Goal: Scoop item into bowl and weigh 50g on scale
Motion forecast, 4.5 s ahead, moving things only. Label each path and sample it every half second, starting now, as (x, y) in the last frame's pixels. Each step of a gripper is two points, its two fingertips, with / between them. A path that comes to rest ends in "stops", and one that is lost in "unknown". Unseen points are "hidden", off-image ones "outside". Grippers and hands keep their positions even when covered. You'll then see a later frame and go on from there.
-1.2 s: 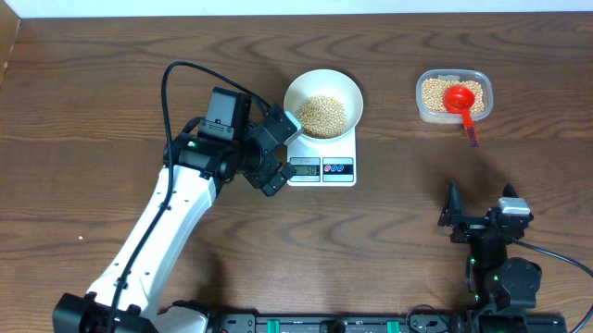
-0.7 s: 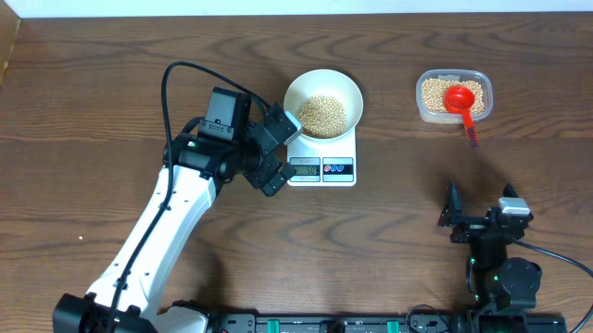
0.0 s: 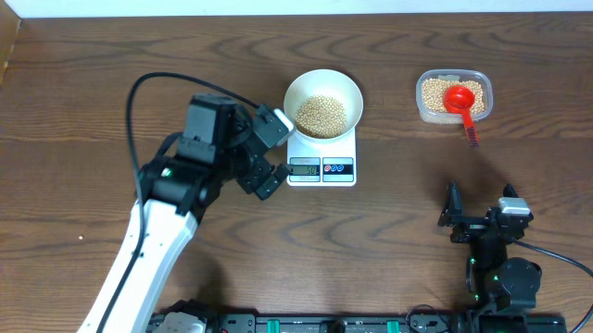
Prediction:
robot's left gripper: (257, 127)/(289, 165) (214, 121)/(263, 151) (150, 126)/(212, 138) (125, 163)/(183, 157) (127, 187)/(179, 175) (137, 196)/(186, 184) stops

